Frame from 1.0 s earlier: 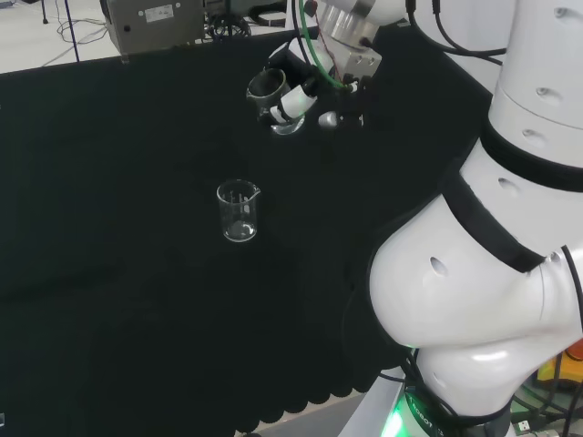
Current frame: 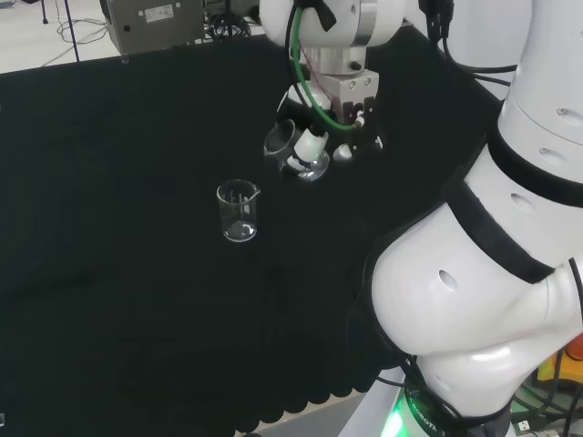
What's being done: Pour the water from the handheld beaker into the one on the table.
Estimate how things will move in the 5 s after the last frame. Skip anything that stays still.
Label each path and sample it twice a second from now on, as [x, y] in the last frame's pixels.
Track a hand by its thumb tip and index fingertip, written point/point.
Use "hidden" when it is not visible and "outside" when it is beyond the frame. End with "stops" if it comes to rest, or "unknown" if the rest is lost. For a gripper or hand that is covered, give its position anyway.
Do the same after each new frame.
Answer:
clear glass beaker: [296, 152] [288, 153] [282, 157] [280, 163] [277, 168] [271, 168] [266, 168] [262, 168] stops
black and white robot hand: [287, 173]/[281, 127] [280, 176]/[272, 128] [275, 180]/[265, 133] [274, 186]/[262, 141] [272, 190]/[258, 147] [267, 191]/[253, 147] [263, 191]/[248, 148] [259, 192]/[244, 149] stops

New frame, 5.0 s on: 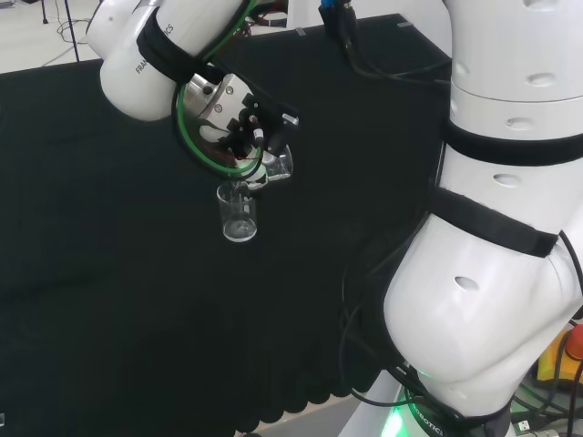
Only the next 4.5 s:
clear glass beaker: [261, 168] [261, 167] [261, 167] [257, 168] [261, 168] [255, 167] [255, 166] [255, 163] [259, 158] [262, 154]
black and white robot hand: [258, 192]/[242, 152] [259, 191]/[243, 151] [259, 192]/[241, 152] [255, 193]/[238, 153] [260, 194]/[242, 153] [253, 194]/[235, 154] [253, 192]/[235, 152] [254, 188]/[236, 148] [257, 182]/[241, 142] [260, 177]/[245, 135]

